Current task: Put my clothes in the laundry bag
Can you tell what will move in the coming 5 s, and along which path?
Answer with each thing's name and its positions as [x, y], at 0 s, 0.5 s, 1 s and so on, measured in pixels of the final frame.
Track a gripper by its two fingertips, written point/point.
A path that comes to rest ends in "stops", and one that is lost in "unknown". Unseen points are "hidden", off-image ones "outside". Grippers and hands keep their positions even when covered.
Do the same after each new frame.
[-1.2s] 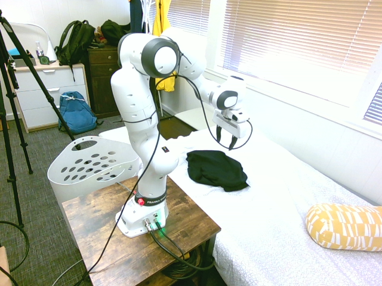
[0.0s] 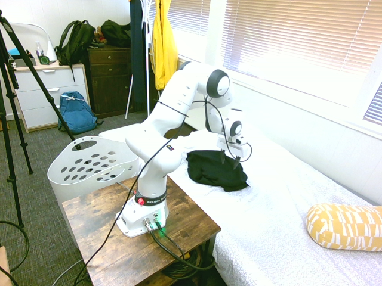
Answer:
black garment: [216, 170] [216, 170] [216, 170] [216, 170] [215, 169] [215, 167] [214, 160] [194, 134] [167, 113] [133, 118] [107, 133]
gripper: [236, 168]/[225, 163] [240, 191]/[231, 185] [239, 190]/[231, 183] [234, 187]/[230, 182] [231, 184]/[229, 182] [231, 171]/[231, 171] [227, 141]/[226, 141] [214, 99]/[214, 99] [174, 77]/[174, 77] [126, 67]/[126, 67] [102, 83]/[102, 83]

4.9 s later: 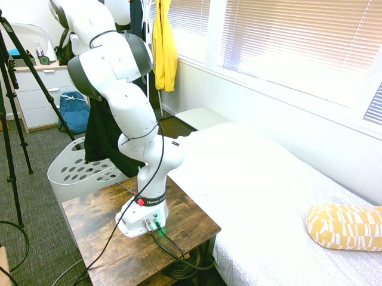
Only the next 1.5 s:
black garment: [110, 128] [100, 146] [100, 159] hidden
gripper: [109, 71]/[109, 71] [95, 113]/[94, 113] [99, 131]/[99, 131] [112, 128]/[108, 128]

